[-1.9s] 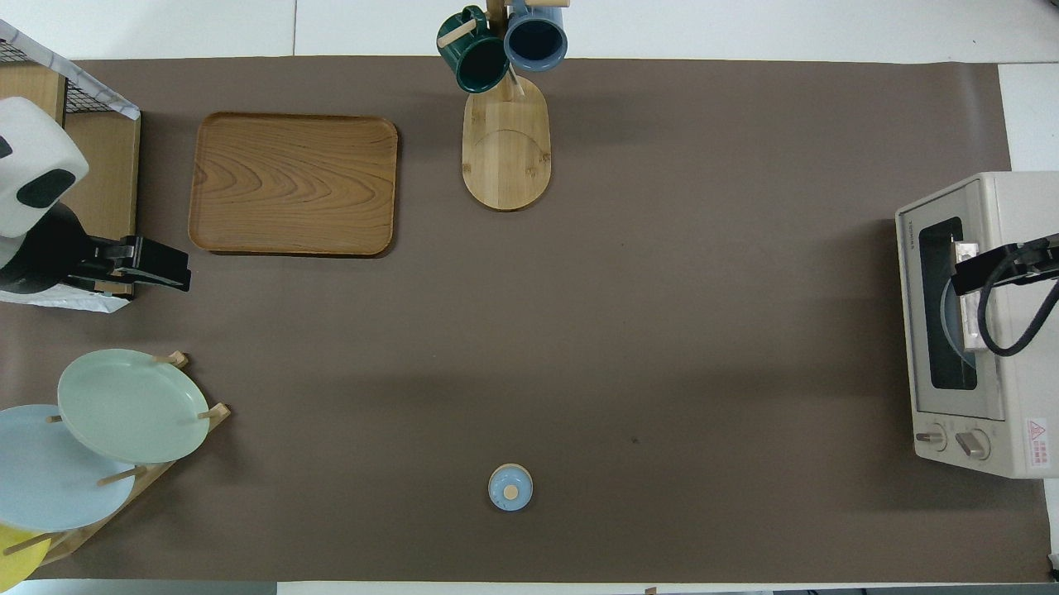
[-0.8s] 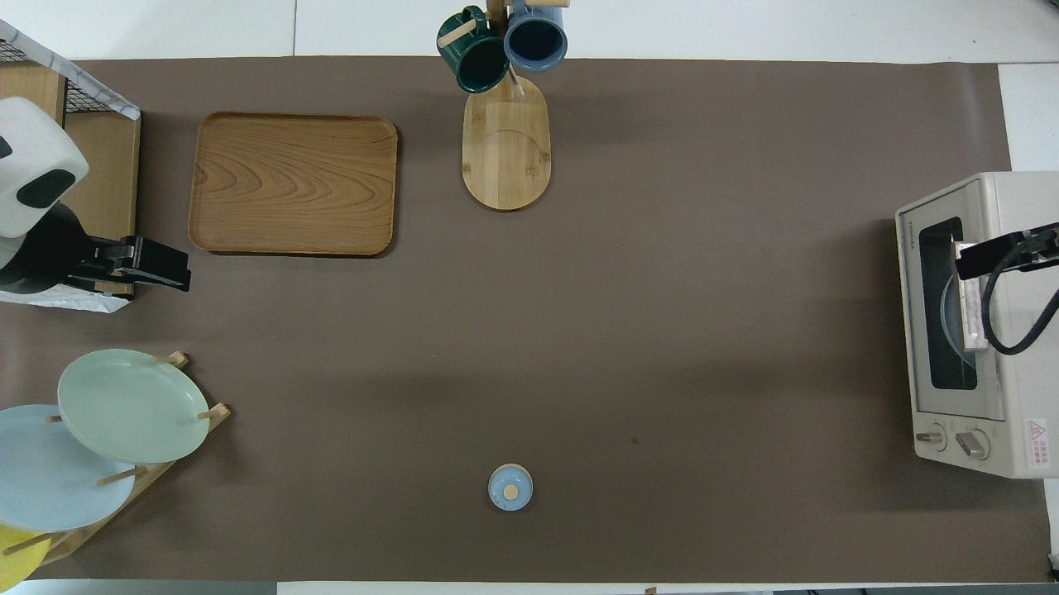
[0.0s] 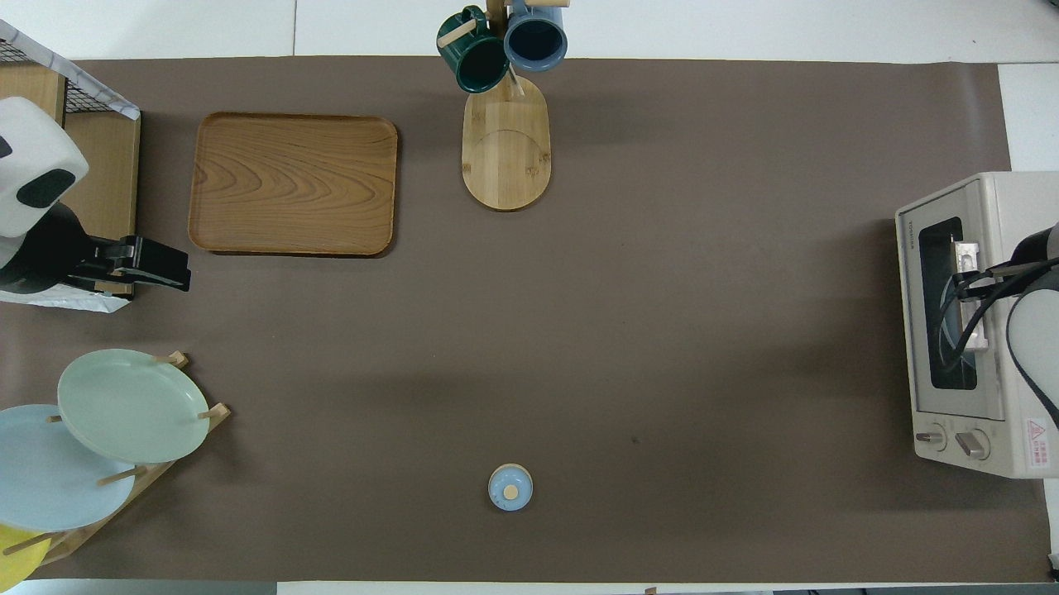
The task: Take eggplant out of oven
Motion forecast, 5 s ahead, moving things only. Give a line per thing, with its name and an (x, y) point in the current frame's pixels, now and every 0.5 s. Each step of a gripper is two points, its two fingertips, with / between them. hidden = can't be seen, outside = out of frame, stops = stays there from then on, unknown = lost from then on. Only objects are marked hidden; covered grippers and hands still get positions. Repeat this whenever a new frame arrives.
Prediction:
toaster oven door: (950, 301) (950, 301) (950, 301) (907, 303) (873, 307) (860, 310) stops
robot's right gripper: (968, 292)/(967, 292) (967, 297)/(966, 297) (965, 298)/(964, 298) (895, 292)/(894, 292) (815, 294)/(815, 294) (789, 296)/(789, 296) (761, 281)/(752, 282) (848, 278)/(818, 281) (868, 307)/(839, 309) (883, 311)/(852, 315) (883, 321)/(857, 325)

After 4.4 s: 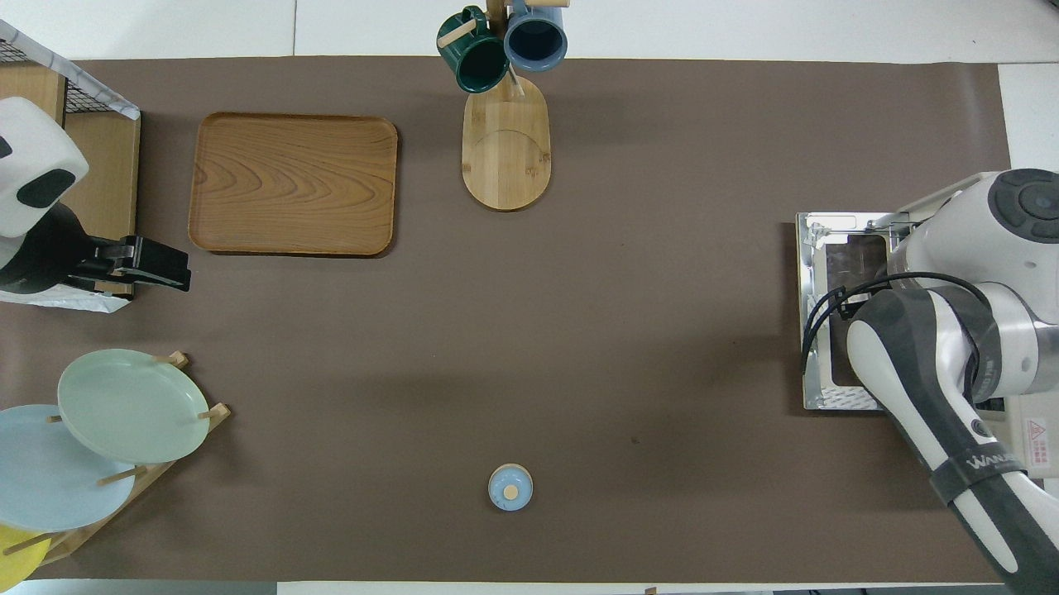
small light blue plate: hidden hidden hidden (769, 301) (604, 314) (528, 318) (516, 320) stops
dark purple eggplant: hidden hidden hidden (786, 291) (625, 317) (551, 327) (524, 324) (511, 322) stops
robot's left gripper: (180, 279)/(89, 280) (180, 279)/(89, 280) (180, 279)/(89, 280) (180, 279)/(89, 280) (180, 280)/(89, 280) (179, 280)/(89, 280) (178, 279)/(88, 280) (200, 272)/(114, 272) (381, 293)/(310, 284) (509, 303)/(449, 293) (535, 309)/(479, 299)
robot's right gripper: (883, 311)/(852, 314) (884, 320)/(855, 324) (871, 321)/(870, 322) (703, 315)/(702, 315) (520, 327)/(518, 327) (463, 327)/(462, 327) (469, 316)/(440, 317) (565, 283)/(564, 283) (732, 286)/(732, 286) (773, 313)/(772, 313) (792, 310)/(791, 310)

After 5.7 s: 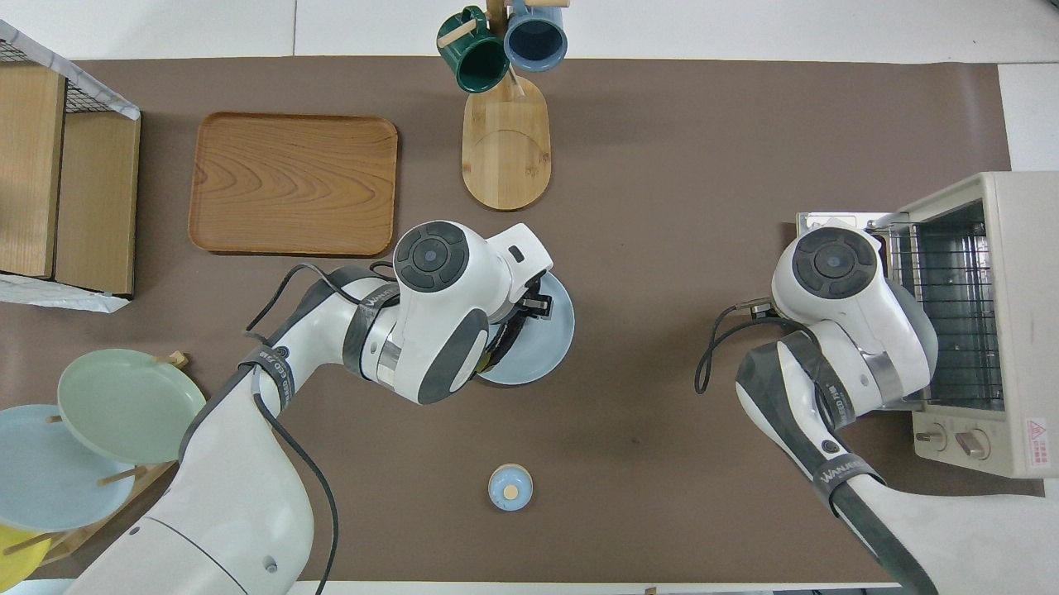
toaster oven door: (857, 311) (859, 311) (884, 304) (947, 301) stops
dark purple eggplant: (508, 322) (499, 319) (406, 250) (279, 195) (269, 185) stops
robot's left gripper: (537, 308)/(489, 302) (522, 303)/(500, 302) (400, 214)/(375, 219) (278, 178)/(254, 183) (292, 165)/(270, 168) (288, 161)/(239, 167) (190, 141)/(115, 153) (127, 236)/(32, 249) (143, 249)/(50, 261) (151, 252)/(59, 263) (155, 254)/(64, 263)
robot's right gripper: (793, 309)/(793, 309) (794, 309)/(793, 309) (869, 298)/(868, 298) (975, 306)/(974, 307) (950, 289)/(937, 292) (966, 276)/(887, 291) (986, 277)/(902, 291) (1021, 274)/(934, 285) (1030, 275)/(944, 283) stops

